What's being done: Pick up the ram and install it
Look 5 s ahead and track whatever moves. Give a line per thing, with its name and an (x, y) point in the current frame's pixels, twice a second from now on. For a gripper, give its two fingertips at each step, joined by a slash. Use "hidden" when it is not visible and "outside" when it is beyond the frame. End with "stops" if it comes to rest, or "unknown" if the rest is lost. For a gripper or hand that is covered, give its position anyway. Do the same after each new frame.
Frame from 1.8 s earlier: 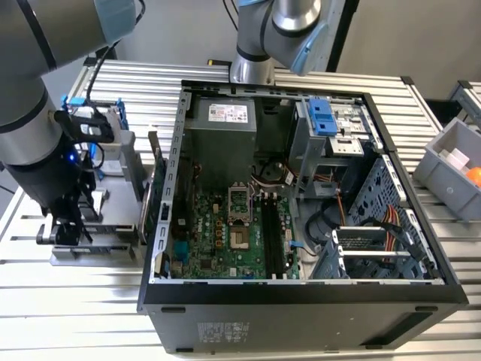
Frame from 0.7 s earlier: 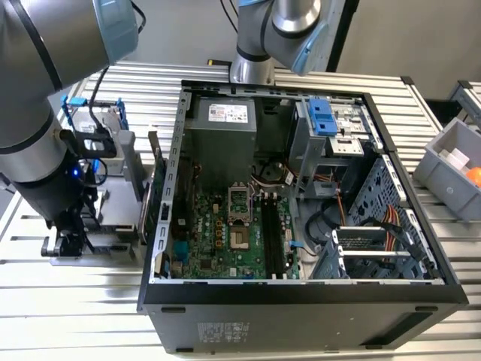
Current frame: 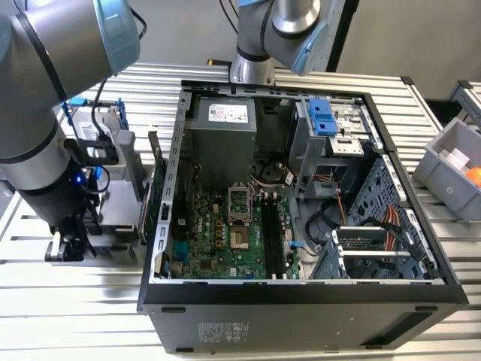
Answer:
black robot gripper: (90, 256)/(96, 234) (91, 258)/(97, 236) (92, 260)/(98, 239) (92, 261)/(98, 240) (94, 256)/(97, 244) (95, 252)/(96, 247) stops

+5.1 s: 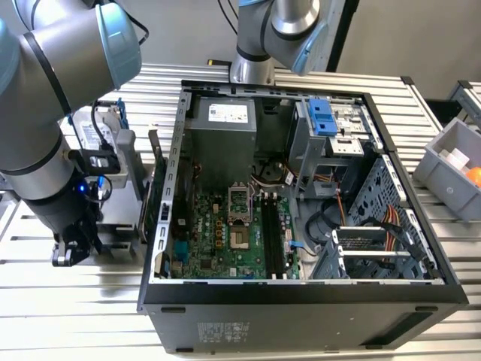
RAM stick: (94, 250) (94, 249) (93, 249) (93, 248) (92, 246) (91, 245) (90, 243) (89, 241) (87, 239) (86, 237) (85, 235)
black robot gripper: (95, 252)/(96, 247) (94, 252)/(96, 247) (94, 251)/(96, 247) (94, 251)/(95, 246) (93, 249)/(94, 245) (92, 248)/(94, 243) (91, 246)/(93, 241) (90, 244)/(92, 240) (89, 242)/(91, 238) (88, 240)/(89, 236) (87, 238)/(88, 234)

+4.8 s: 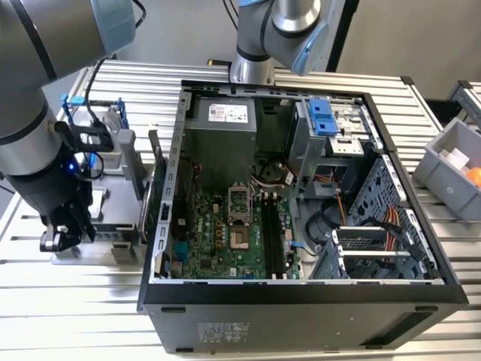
RAM stick: (86, 235) (84, 233) (83, 231) (82, 229) (81, 228) (80, 226) (78, 223) (77, 220) (75, 218) (73, 215) (72, 212)
black robot gripper: (87, 239)/(89, 235) (86, 237)/(87, 233) (85, 235)/(86, 231) (83, 233)/(85, 229) (83, 232)/(84, 227) (81, 229)/(83, 225) (80, 227)/(81, 222) (78, 224)/(80, 220) (76, 221)/(78, 217) (75, 218)/(76, 214) (74, 216)/(75, 211)

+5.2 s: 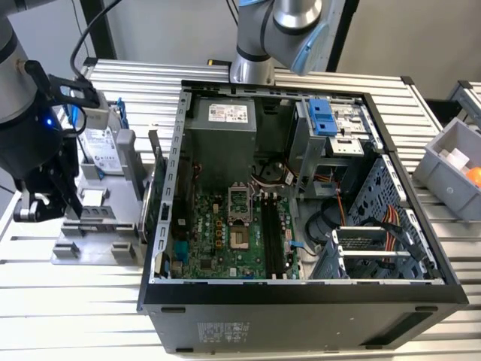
RAM stick: (71, 211) (70, 209) (68, 207) (67, 204) (66, 202) (65, 199) (64, 197) (63, 195) (62, 193) (61, 191) (60, 189)
black robot gripper: (73, 215)/(74, 211) (71, 212)/(73, 208) (70, 211)/(71, 206) (69, 208)/(70, 204) (67, 206)/(69, 201) (66, 203)/(68, 198) (65, 201)/(67, 196) (64, 199)/(66, 194) (63, 197)/(65, 192) (62, 196)/(64, 190) (61, 194)/(63, 188)

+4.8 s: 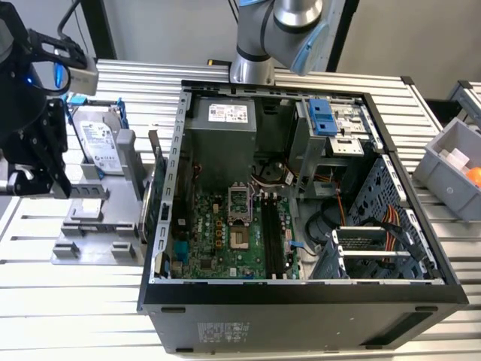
RAM stick: (61, 190) (60, 187) (59, 185) (57, 182) (54, 176) (52, 171) (49, 167) (50, 164) (52, 162) (54, 160) (61, 161)
black robot gripper: (62, 195)/(63, 190) (60, 192)/(62, 187) (59, 189)/(60, 184) (57, 186)/(59, 181) (54, 181)/(56, 176) (51, 177)/(53, 171) (48, 172)/(50, 166) (49, 170)/(52, 164) (52, 168)/(54, 162) (54, 165)/(56, 159) (61, 165)/(64, 159)

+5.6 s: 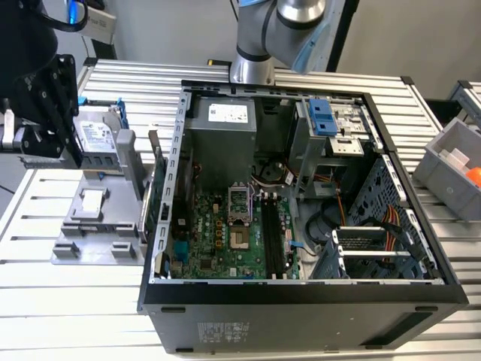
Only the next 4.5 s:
RAM stick: (69, 161) (76, 161) (82, 161) (90, 161) (98, 161) (107, 161) (114, 162) (122, 162) (129, 162) (135, 162)
black robot gripper: (70, 165)/(72, 159) (77, 166)/(79, 160) (84, 166)/(86, 160) (92, 166)/(94, 160) (100, 166)/(102, 160) (108, 166)/(110, 160) (116, 167)/(117, 161) (123, 167)/(125, 161) (130, 167)/(132, 161) (136, 167)/(138, 161)

